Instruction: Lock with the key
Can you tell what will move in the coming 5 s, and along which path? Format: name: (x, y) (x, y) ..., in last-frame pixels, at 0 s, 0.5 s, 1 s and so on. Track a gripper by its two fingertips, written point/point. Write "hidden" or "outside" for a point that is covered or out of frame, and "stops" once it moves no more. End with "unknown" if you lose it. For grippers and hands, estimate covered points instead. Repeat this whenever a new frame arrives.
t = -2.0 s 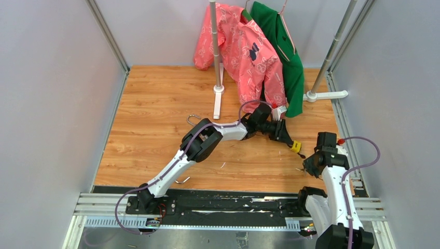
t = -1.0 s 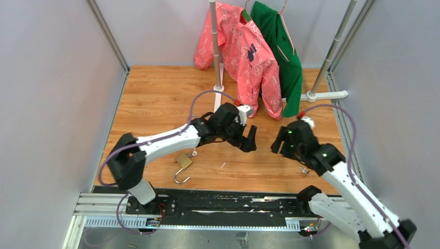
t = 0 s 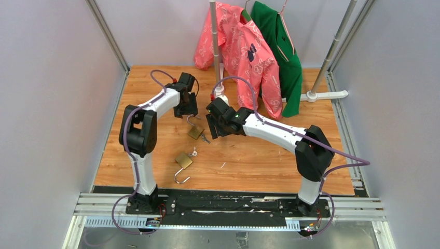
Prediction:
brass padlock: (195, 128) (195, 128) (195, 137) (195, 138) (197, 138) (196, 138) (195, 139) (196, 139) (206, 135) (222, 125) (223, 135)
bunch of keys: (205, 138) (205, 138) (205, 144) hidden (206, 145) (205, 147) (204, 149) (205, 149) (215, 144) (236, 135) (239, 144)
robot's left gripper: (182, 117)/(193, 115) (186, 120)/(187, 120) (186, 126)/(186, 125) (188, 126)/(188, 126) (189, 126)/(190, 126) (189, 127)/(190, 127) (190, 127)/(190, 127) (189, 127)/(190, 127) (185, 121)/(197, 118) (198, 109)/(206, 120) (209, 114)/(210, 131)
robot's right gripper: (214, 134)/(228, 130) (218, 135)/(232, 131) (211, 139)/(224, 135) (197, 142)/(208, 136) (201, 138)/(208, 133) (197, 143)/(201, 139) (195, 146)/(198, 142) (196, 145)/(196, 144) (207, 138)/(208, 137) (227, 129)/(228, 127) (229, 140)/(229, 138)

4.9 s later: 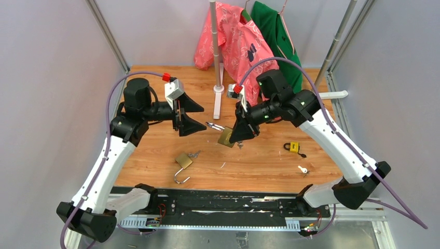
brass padlock: (223, 135) (221, 134) (221, 126) (221, 117) (222, 110) (224, 102) (225, 97) stops
bunch of keys: (240, 144) (238, 143) (237, 137) (237, 128) (238, 114) hidden hidden hidden hidden hidden hidden
robot's left gripper: (204, 110)/(207, 127) (213, 120)/(212, 132) (215, 124)/(215, 124) (212, 114)/(212, 115) (212, 106)/(212, 107) (213, 97)/(213, 98) (213, 97)/(213, 97) (213, 93)/(213, 94) stops
robot's right gripper: (230, 139)/(230, 137) (228, 139)/(228, 137) (228, 134)/(228, 132) (237, 120)/(245, 112) (237, 114)/(244, 104) (228, 106)/(230, 91) (222, 100)/(220, 92) (223, 102)/(220, 94) (224, 102)/(222, 94) (223, 96)/(222, 94) (222, 97)/(222, 95)

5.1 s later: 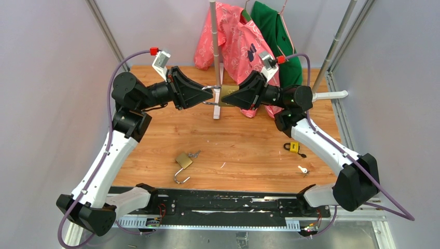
brass padlock: (223, 95) (223, 98) (222, 99) (223, 100) (222, 100) (221, 98) (218, 97) (216, 93) (216, 92) (218, 95) (217, 109)
robot's left gripper: (212, 91)/(213, 93) (211, 93)/(212, 97) (209, 97)/(210, 106) (208, 100)/(208, 101) (209, 101)/(209, 102) (207, 100)/(207, 100) (206, 98)/(207, 99) (205, 90)/(205, 91) (206, 90)/(206, 91) (211, 94)/(211, 95) (211, 104)/(212, 104)
robot's right gripper: (222, 97)/(222, 95) (222, 99)/(221, 97) (222, 101)/(221, 99) (223, 102)/(223, 100) (224, 104)/(223, 102) (220, 102)/(220, 100) (215, 102)/(215, 100) (211, 97)/(211, 94) (210, 97)/(210, 94) (211, 101)/(211, 98) (213, 116)/(213, 114)

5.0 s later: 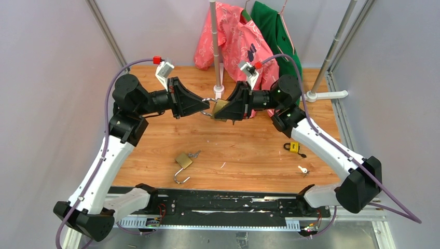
brass padlock: (217, 109) (218, 114) (218, 114) (219, 114) (219, 115) (221, 116) (229, 139) (235, 147) (235, 148) (234, 148) hidden
bunch of keys: (233, 120) (234, 129) (232, 128) (231, 128) (231, 129) (242, 147) (251, 163) (249, 169) (246, 171) stops
robot's left gripper: (211, 104)/(211, 104) (213, 107)/(213, 108) (212, 106)/(212, 106) (212, 105)/(212, 106) (212, 105)/(212, 105) (213, 104)/(213, 104) (231, 132)/(231, 132) (235, 139)/(236, 139) (235, 139)/(238, 139) (222, 136)/(235, 140) (189, 133)/(207, 138)
robot's right gripper: (213, 116)/(213, 113) (213, 125)/(212, 121) (231, 119)/(230, 114) (229, 125)/(229, 123) (228, 124)/(228, 124) (239, 145)/(239, 145) (251, 161)/(251, 161) (247, 165)/(247, 165) (244, 166)/(247, 167) (247, 158)/(259, 157) (228, 158)/(242, 150)

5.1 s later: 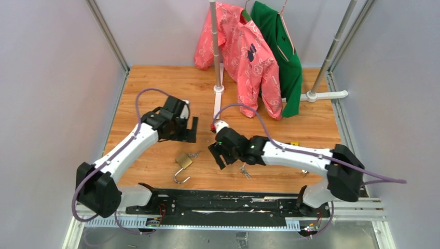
brass padlock: (183, 166) (183, 166) (183, 166) (184, 166) (184, 166) (187, 164) (194, 155) (201, 146) (200, 138) (197, 131) (194, 124)
bunch of keys: (194, 154) hidden hidden hidden hidden hidden hidden (216, 139) (213, 135) (209, 130) (206, 124)
robot's left gripper: (175, 138)/(195, 140) (142, 147)/(162, 138) (133, 151)/(152, 138) (133, 151)/(152, 138) (133, 152)/(152, 139) (135, 148)/(153, 136) (152, 140)/(169, 133) (169, 143)/(186, 139) (176, 148)/(191, 144) (188, 144)/(189, 144) (186, 133)/(186, 133)
robot's right gripper: (217, 161)/(231, 151) (187, 161)/(198, 150) (179, 162)/(190, 151) (179, 163)/(185, 155) (177, 162)/(184, 154) (181, 159)/(188, 153) (201, 146)/(208, 142) (199, 141)/(207, 138) (195, 133)/(203, 131) (194, 131)/(203, 129) (191, 123)/(201, 121)

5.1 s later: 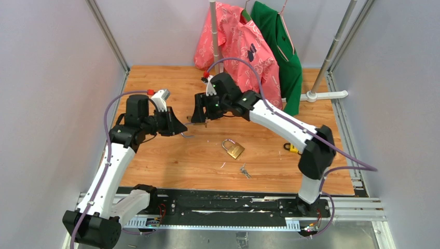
brass padlock: (193, 123) (199, 108) (207, 91) (208, 88) (210, 92) (212, 99) (214, 107) (215, 111) stops
bunch of keys: (206, 123) (214, 112) (225, 91) (228, 88) hidden hidden (234, 120) stops
robot's left gripper: (186, 128)/(186, 128) (190, 109)/(191, 109) (191, 85)/(191, 86) (192, 87)/(192, 87) (192, 86)/(192, 87) (192, 90)/(192, 91) (196, 106)/(196, 112) (197, 105)/(199, 118) (198, 107)/(199, 112) (198, 107)/(199, 111) (202, 110)/(202, 115)
robot's right gripper: (192, 120)/(203, 118) (219, 103)/(224, 96) (227, 100)/(229, 85) (218, 96)/(216, 78) (210, 94)/(209, 91) (212, 98)/(211, 96) (217, 116)/(216, 113) stops

